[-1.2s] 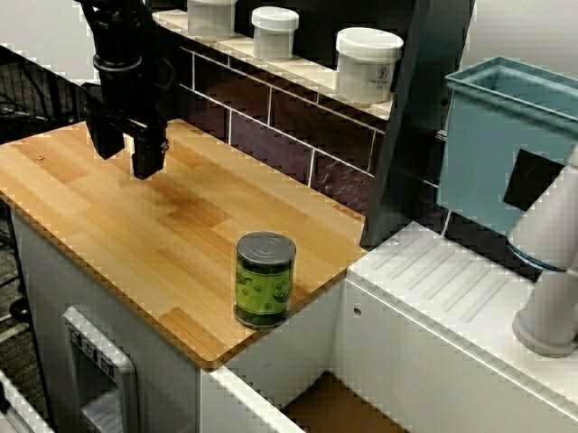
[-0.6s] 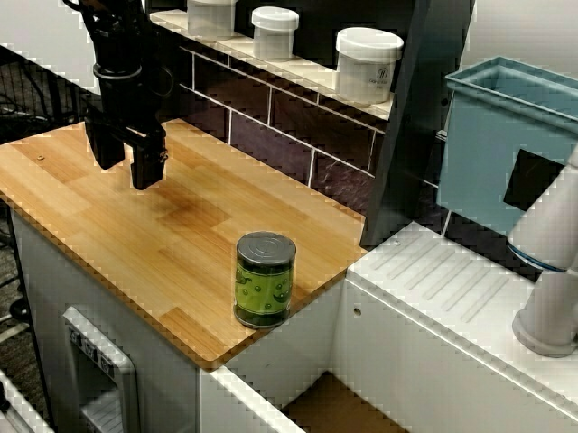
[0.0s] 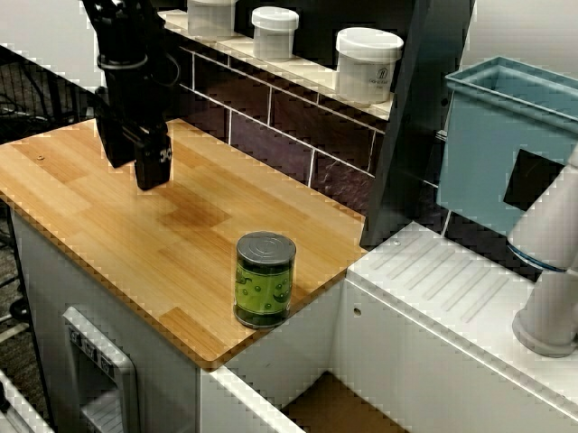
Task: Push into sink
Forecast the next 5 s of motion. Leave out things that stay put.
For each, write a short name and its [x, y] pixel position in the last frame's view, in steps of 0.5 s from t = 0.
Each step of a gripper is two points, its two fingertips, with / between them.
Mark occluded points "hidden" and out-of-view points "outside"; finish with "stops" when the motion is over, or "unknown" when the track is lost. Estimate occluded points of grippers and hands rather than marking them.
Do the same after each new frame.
green-labeled tin can: [265, 281] [265, 281] [265, 281] [271, 284] [307, 409] [318, 405] [330, 401] [334, 400] stops
black robot gripper: [120, 164]/[151, 188] [126, 191]/[154, 219] [165, 219]/[195, 250] [203, 230]/[232, 260] [234, 257]/[265, 296] [249, 271]/[279, 313] [263, 285]/[294, 330] [269, 290]/[300, 337] stops

